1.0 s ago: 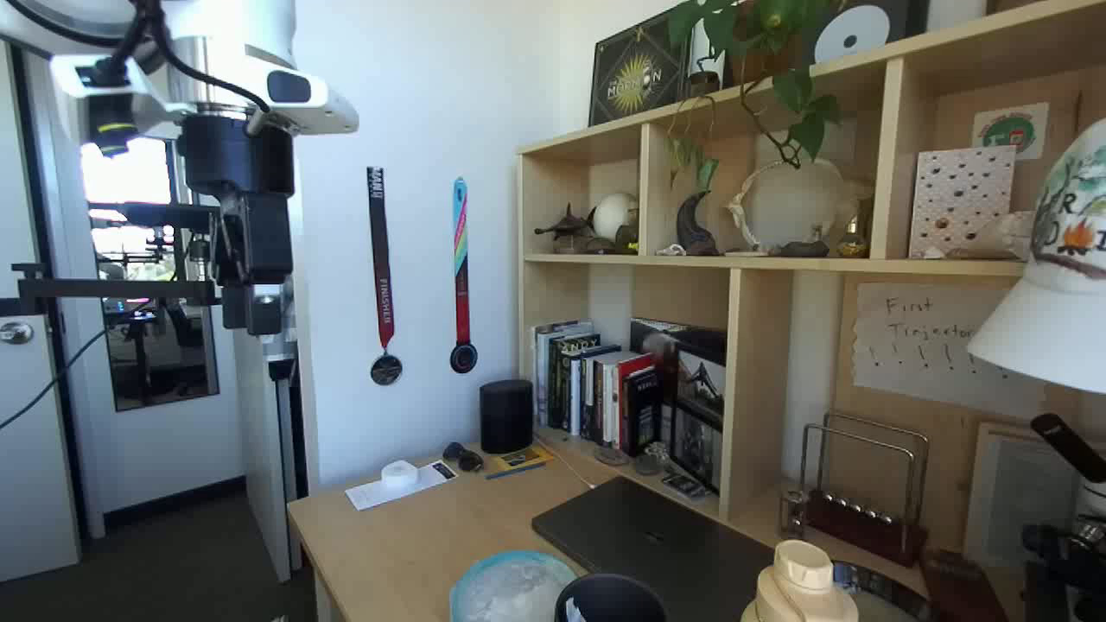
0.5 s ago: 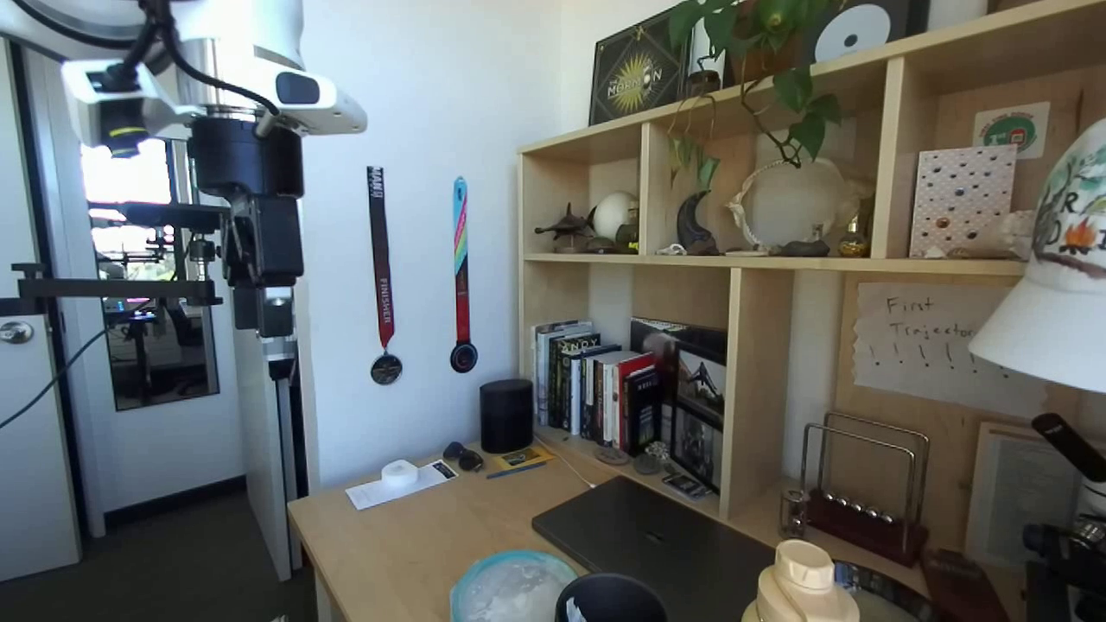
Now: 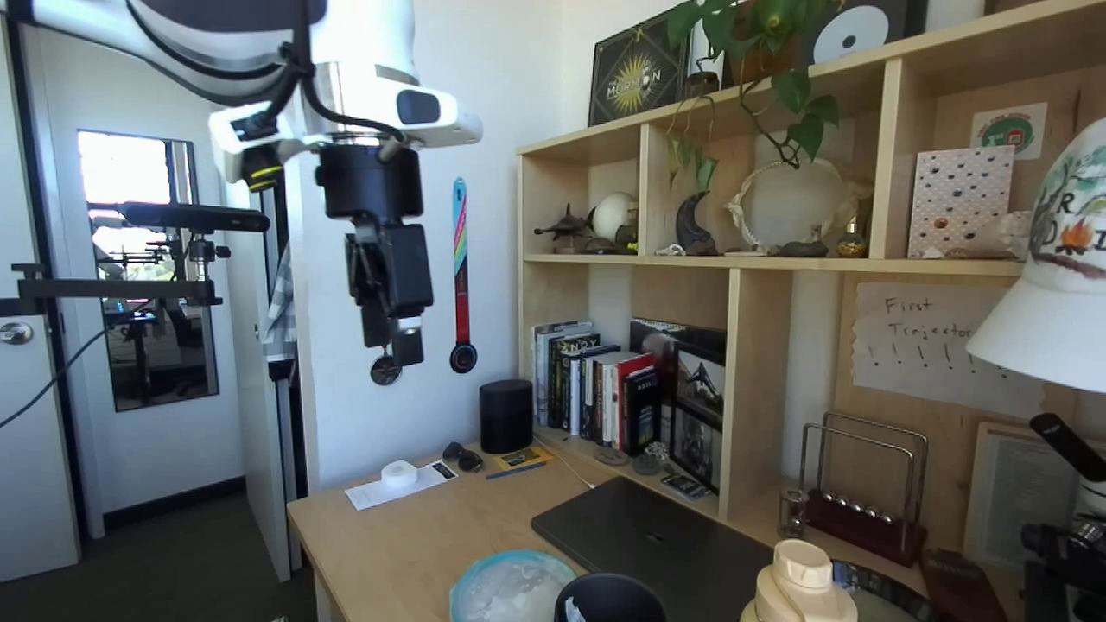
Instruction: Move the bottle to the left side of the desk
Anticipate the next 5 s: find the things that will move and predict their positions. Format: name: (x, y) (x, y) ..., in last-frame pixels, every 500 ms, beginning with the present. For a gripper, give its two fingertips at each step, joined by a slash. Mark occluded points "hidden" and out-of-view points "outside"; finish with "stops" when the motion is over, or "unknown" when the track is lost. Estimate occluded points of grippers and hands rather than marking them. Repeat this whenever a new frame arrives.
cream water bottle: (800, 594) (800, 594) (800, 594) (800, 594) (800, 594) (800, 594) (800, 594) (801, 595) (805, 596) (800, 593) (781, 577)
gripper: (413, 363)/(382, 346) (556, 377)/(517, 358) (648, 408)/(607, 382) (720, 458)/(678, 419) (792, 522)/(743, 466) (826, 570)/(774, 500) (826, 597)/(778, 522) (830, 616)/(784, 543) (824, 599)/(800, 560) (820, 597)/(795, 559) (800, 545)/(776, 517)

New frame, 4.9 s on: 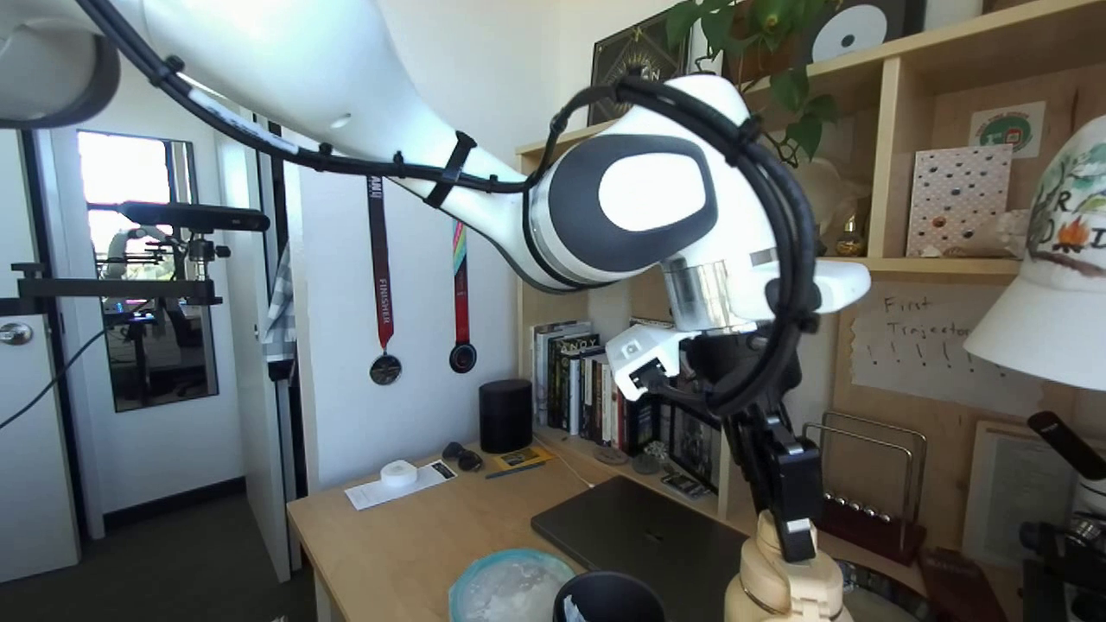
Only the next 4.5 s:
cream water bottle: (786, 584) (745, 530) (650, 427) (569, 405) (501, 404) (457, 437) (437, 470) (436, 488) stops
gripper: (802, 559)/(777, 528) (747, 418)/(725, 407) (638, 307)/(622, 309) (550, 298)/(536, 300) (499, 319)/(484, 319) (466, 356)/(451, 353) (447, 389)/(431, 384) (448, 413)/(432, 407) (452, 405)/(424, 394) (448, 380)/(414, 368)

